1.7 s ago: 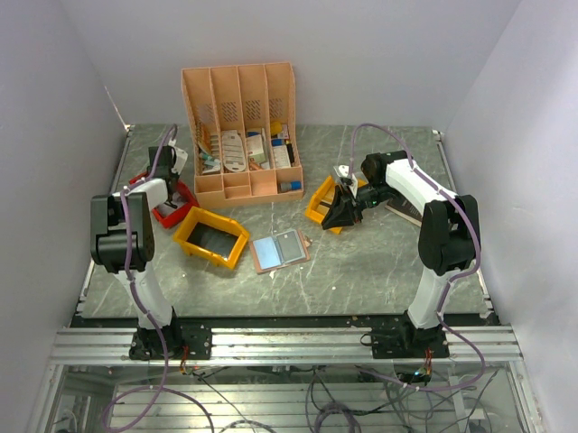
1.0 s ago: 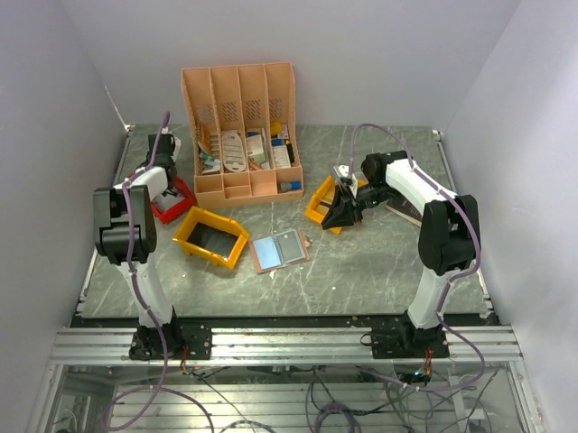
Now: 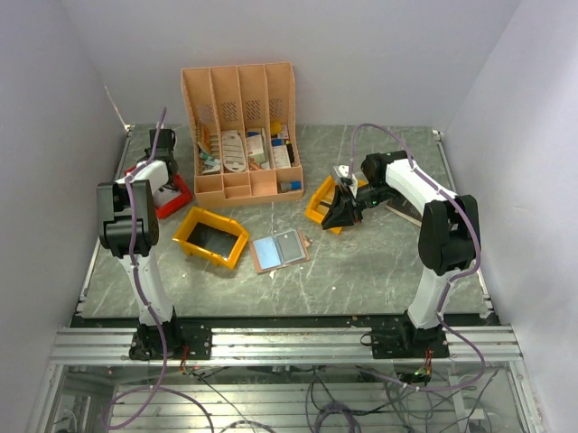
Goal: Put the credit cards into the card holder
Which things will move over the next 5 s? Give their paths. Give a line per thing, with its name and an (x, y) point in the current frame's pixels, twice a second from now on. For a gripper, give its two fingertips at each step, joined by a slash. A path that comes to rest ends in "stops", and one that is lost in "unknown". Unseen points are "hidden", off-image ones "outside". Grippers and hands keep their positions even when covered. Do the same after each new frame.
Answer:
red plastic bin: (158, 189) (156, 187) (155, 185) (155, 185) (154, 185) (154, 186) (161, 190) (174, 196) stops
robot's left gripper: (145, 181)/(150, 182) (143, 177)/(149, 179) (145, 180)/(150, 181) (142, 172)/(147, 172) (145, 172)/(151, 173) (161, 180)/(161, 180) (176, 202)/(176, 202) (193, 207)/(193, 207) (177, 187)/(177, 187) (178, 186)/(187, 171) (177, 196)/(177, 181)

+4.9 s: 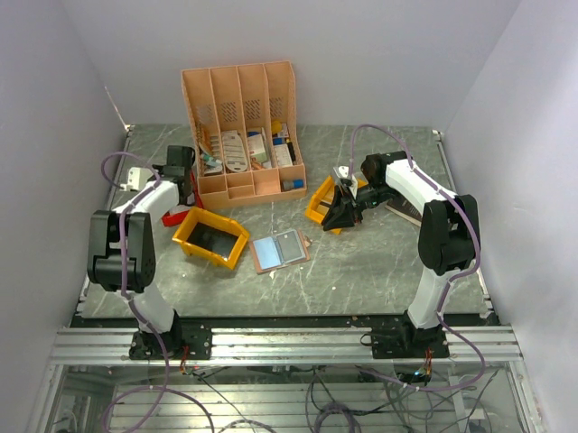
robot's left gripper: (176, 194)/(178, 178) (179, 194)/(178, 180) (178, 197)/(177, 182) (176, 190)/(175, 180) (174, 183)/(174, 179) (173, 174)/(173, 172) (171, 167)/(171, 166) (173, 177)/(173, 168) (175, 182)/(174, 169) stops

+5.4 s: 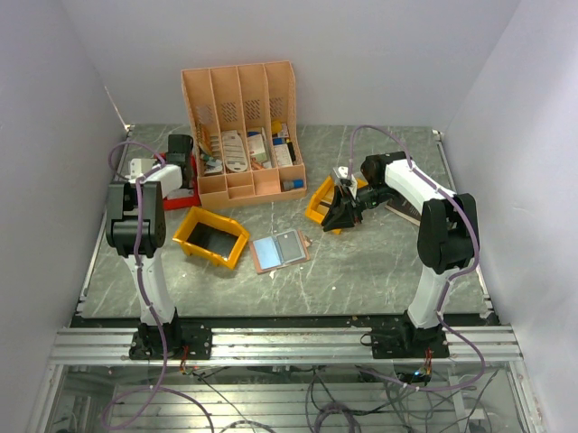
robot's left gripper: (173, 176)/(173, 168) (172, 165)/(172, 161) (172, 168)/(172, 163) (174, 166)/(174, 166) (171, 160)/(171, 160) (168, 180)/(168, 180) (168, 158)/(168, 158) (179, 176)/(179, 176) stops

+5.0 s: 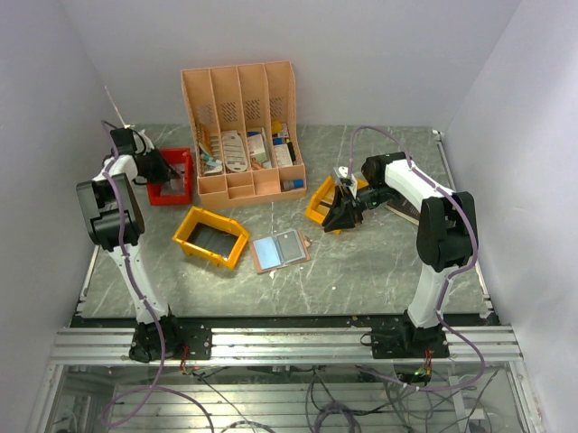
robot's left gripper: (180, 177)/(180, 177) (179, 177)/(179, 177) (178, 177)/(179, 176) (178, 175)/(178, 175) (185, 170)/(185, 170) (192, 175)/(193, 175) (193, 177)/(193, 177) (182, 173)/(182, 173) stops

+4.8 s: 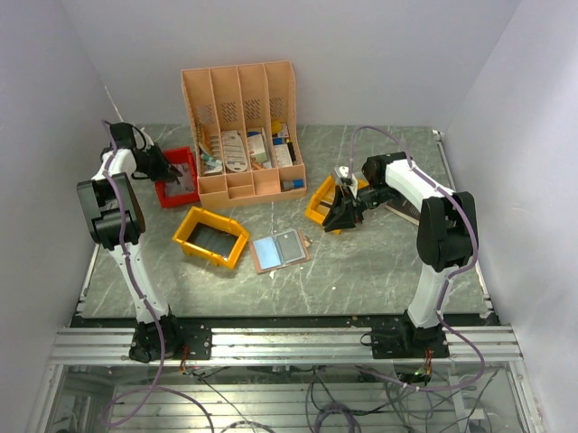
light grey credit card: (182, 176) (174, 171) (170, 170) (173, 172) (175, 175) (175, 177) (174, 177) (177, 175) (178, 177) (174, 178) (171, 177)
robot's left gripper: (182, 175)/(182, 175) (173, 170)/(173, 170) (168, 167)/(168, 167) (171, 173)/(171, 173) (179, 177)/(179, 177) (175, 177)/(175, 177) (170, 177)/(170, 177) (181, 172)/(181, 172) (177, 177)/(177, 177) (168, 179)/(168, 179) (167, 180)/(167, 180)

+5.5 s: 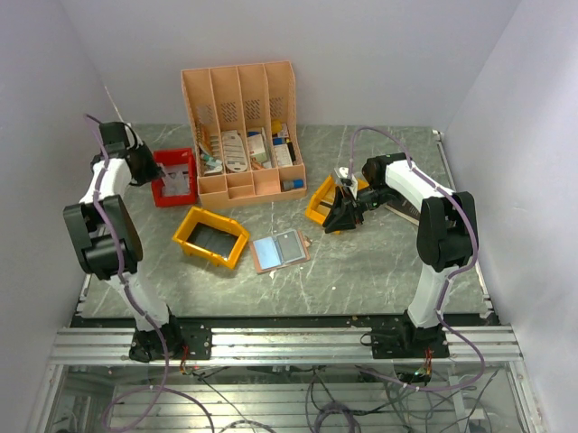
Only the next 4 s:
light grey credit card: (168, 176) (203, 180) (243, 188) (279, 198) (289, 210) (290, 209) (290, 209) (291, 212) (292, 215)
robot's left gripper: (165, 175)/(165, 175) (179, 158)/(179, 158) (241, 175)/(241, 175) (277, 197)/(277, 197) (288, 210)/(288, 210) (289, 209)/(289, 209) (289, 208)/(290, 209) (281, 206)/(284, 209) (285, 209)/(285, 209)
robot's right gripper: (325, 231)/(323, 226) (325, 229)/(324, 224) (324, 193)/(325, 178) (322, 203)/(318, 187) (314, 216)/(309, 204) (304, 223)/(299, 214) (298, 218)/(297, 217) (299, 221)/(299, 221) (301, 226)/(298, 216)

